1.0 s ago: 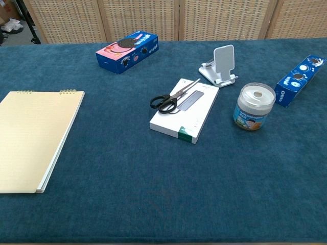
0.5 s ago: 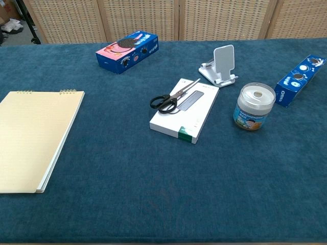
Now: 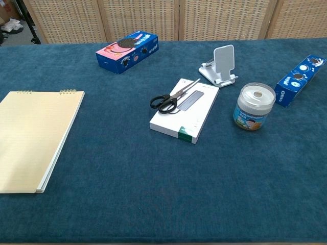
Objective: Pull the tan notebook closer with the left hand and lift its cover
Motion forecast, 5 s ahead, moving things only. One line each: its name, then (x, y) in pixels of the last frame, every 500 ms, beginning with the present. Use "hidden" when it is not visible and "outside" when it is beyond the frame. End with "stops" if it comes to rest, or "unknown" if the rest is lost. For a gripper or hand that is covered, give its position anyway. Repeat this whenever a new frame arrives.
tan spiral notebook: (24, 137) (24, 137) (24, 137) (24, 137) (24, 136) (25, 133) (27, 132) (27, 132) (26, 134) (24, 143) (18, 164)

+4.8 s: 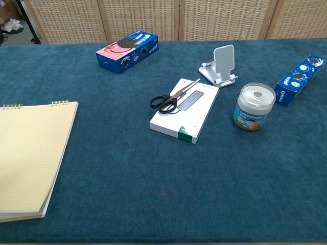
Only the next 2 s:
tan spiral notebook: (20, 156) (15, 176) (15, 186) (17, 187) (17, 171)

